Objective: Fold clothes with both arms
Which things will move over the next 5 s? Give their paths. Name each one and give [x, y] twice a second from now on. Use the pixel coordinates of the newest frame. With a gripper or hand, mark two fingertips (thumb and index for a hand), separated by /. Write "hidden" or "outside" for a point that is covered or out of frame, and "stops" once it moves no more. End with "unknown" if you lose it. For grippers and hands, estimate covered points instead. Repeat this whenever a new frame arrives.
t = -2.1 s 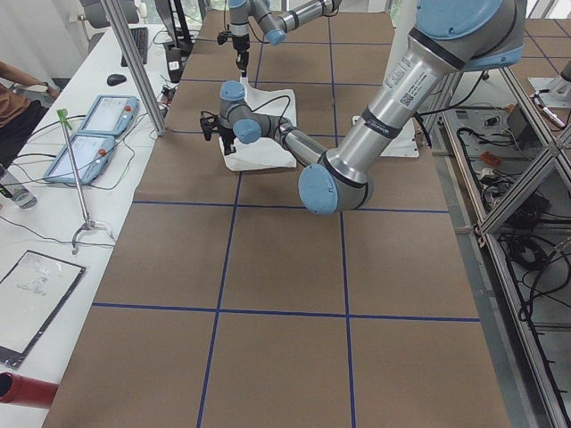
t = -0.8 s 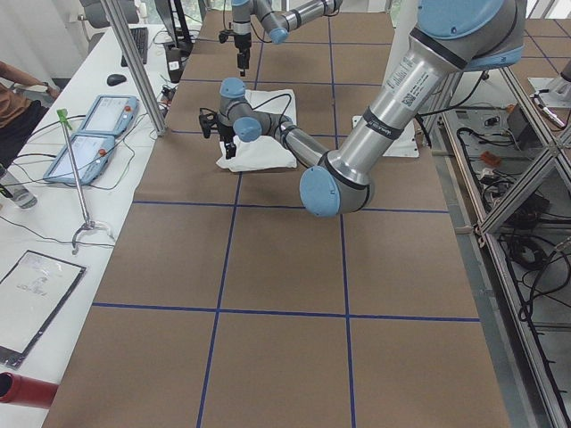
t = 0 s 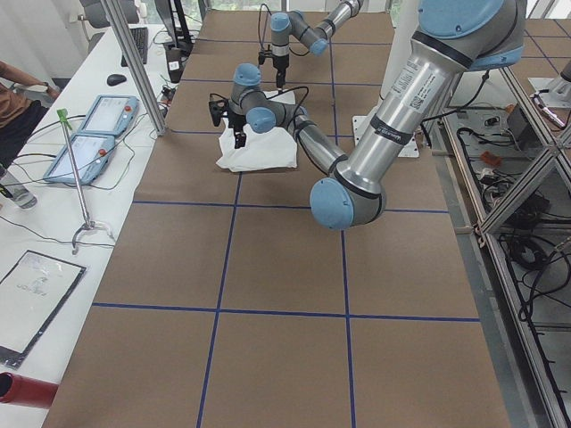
white cloth: [260, 130] [260, 130] [260, 130] [262, 128] [276, 120] [289, 111] [300, 106] [308, 106] [316, 105] stops
robot's left gripper: [236, 150]/[231, 131] [237, 154]/[232, 135] [237, 155]/[231, 136] [235, 156]/[229, 137] [235, 155]/[229, 136] [235, 152]/[229, 133] [237, 150]/[232, 131] [243, 146]/[238, 128] [274, 138]/[269, 120] [318, 139]/[309, 124] [325, 144]/[316, 131]
robot's right gripper: [282, 96]/[284, 87] [286, 96]/[288, 87] [288, 97]/[289, 90] [289, 97]/[290, 93] [292, 92]/[292, 92] [312, 78]/[312, 77] [352, 78]/[352, 78] [371, 84]/[370, 79] [340, 81]/[341, 74] [306, 64]/[310, 60] [300, 60]/[305, 56]

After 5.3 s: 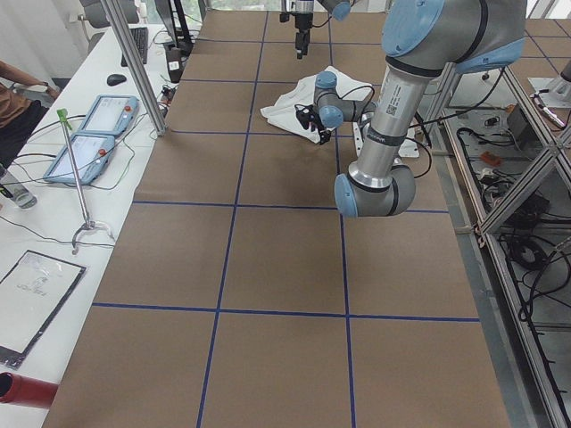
white cloth: [321, 105] [320, 105] [318, 105] [310, 110] [299, 116] [286, 122] [272, 127] [263, 131] stops
robot's left gripper: [321, 144]/[313, 132] [318, 144]/[312, 135] [311, 140]/[310, 137] [292, 136]/[291, 136] [258, 141]/[257, 141] [227, 144]/[226, 143] [211, 143]/[211, 142] [206, 149]/[205, 137] [218, 157]/[216, 138] [239, 150]/[237, 131] [251, 146]/[248, 127]
robot's right gripper: [299, 60]/[304, 57] [299, 61]/[304, 57] [298, 62]/[304, 57] [297, 63]/[302, 59] [292, 66]/[298, 62] [290, 68]/[295, 63] [290, 69]/[295, 64] [288, 72]/[293, 67] [288, 83]/[289, 75] [281, 100]/[281, 89] [273, 114]/[272, 101]

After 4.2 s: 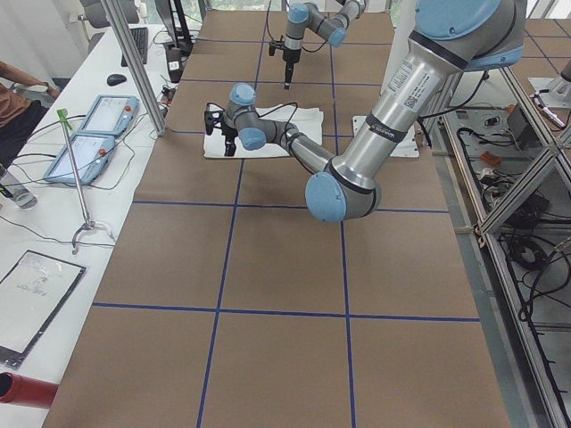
robot's left gripper: [225, 156]/[223, 137] [246, 147]/[244, 127] [252, 147]/[249, 127] [252, 147]/[249, 128] [254, 147]/[251, 128] [256, 146]/[254, 127] [260, 145]/[257, 126] [263, 144]/[260, 125] [263, 142]/[260, 123] [260, 139]/[257, 120] [260, 133]/[257, 113]
robot's right gripper: [286, 89]/[287, 80] [277, 106]/[277, 94] [272, 117]/[271, 104] [274, 121]/[272, 107] [275, 122]/[273, 108] [274, 119]/[272, 105] [272, 110]/[269, 96] [269, 102]/[265, 88] [269, 96]/[265, 83] [273, 101]/[269, 89] [284, 111]/[279, 99]

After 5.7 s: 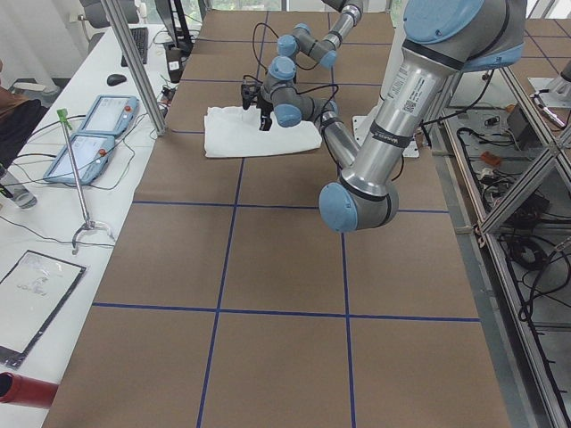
robot's left gripper: [261, 130]/[258, 110] [261, 130]/[258, 110] [275, 138]/[272, 119] [312, 146]/[303, 130] [327, 145]/[317, 132] [323, 151]/[313, 140] [322, 151]/[314, 141] [320, 149]/[315, 143] [315, 146]/[313, 144] [309, 141]/[308, 141] [309, 141]/[308, 140]
robot's right gripper: [292, 106]/[288, 94] [300, 96]/[295, 85] [300, 93]/[296, 82] [300, 87]/[295, 77] [300, 86]/[296, 77] [300, 86]/[296, 76] [300, 86]/[296, 76] [300, 86]/[296, 76] [300, 86]/[296, 76] [301, 88]/[299, 78] [310, 99]/[311, 88]

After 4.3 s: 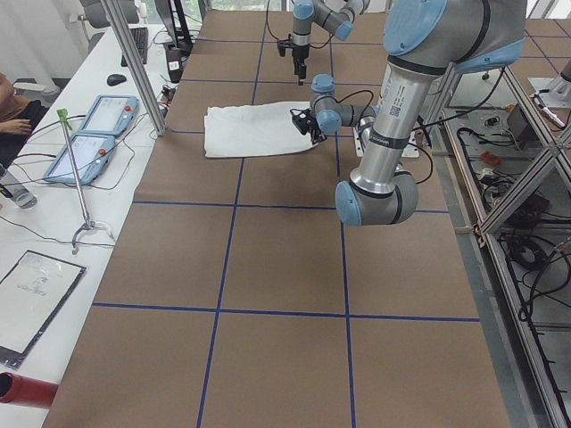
robot's right gripper: [300, 87]/[297, 77] [307, 95]/[307, 84] [311, 104]/[314, 94] [306, 111]/[314, 101] [310, 116]/[318, 105] [314, 118]/[322, 107] [315, 119]/[323, 108] [313, 118]/[322, 107] [313, 119]/[322, 108] [314, 119]/[321, 110] [316, 118]/[320, 113]

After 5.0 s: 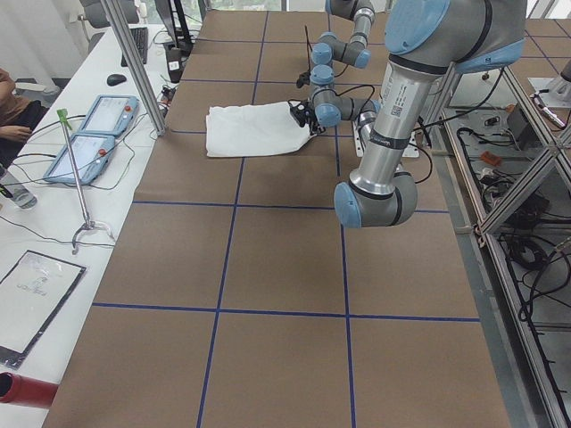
white cloth: [261, 128] [263, 128] [264, 128] [271, 127] [282, 126] [290, 127] [291, 128] [282, 130] [279, 132] [276, 133] [273, 134]
hand on the left: [27, 128]/[31, 134] [32, 119]/[37, 125] [37, 110]/[43, 116] [41, 103]/[47, 109] [42, 101]/[48, 108] [40, 106]/[45, 112] stops
robot's left gripper: [311, 135]/[311, 134] [311, 135]/[311, 134] [312, 133]/[311, 133] [316, 132]/[316, 131] [335, 122]/[335, 121] [347, 115]/[347, 115] [321, 118]/[321, 117] [293, 116]/[292, 115] [276, 120]/[275, 119] [261, 126]/[261, 125] [253, 131]/[253, 131]
robot's right gripper: [316, 118]/[320, 113] [317, 117]/[318, 116] [317, 116]/[318, 115] [324, 108]/[325, 107] [337, 96]/[337, 95] [343, 91]/[344, 90] [323, 92]/[324, 91] [296, 93]/[296, 92] [277, 98]/[277, 97] [267, 105]/[267, 104] [263, 104]/[263, 103]

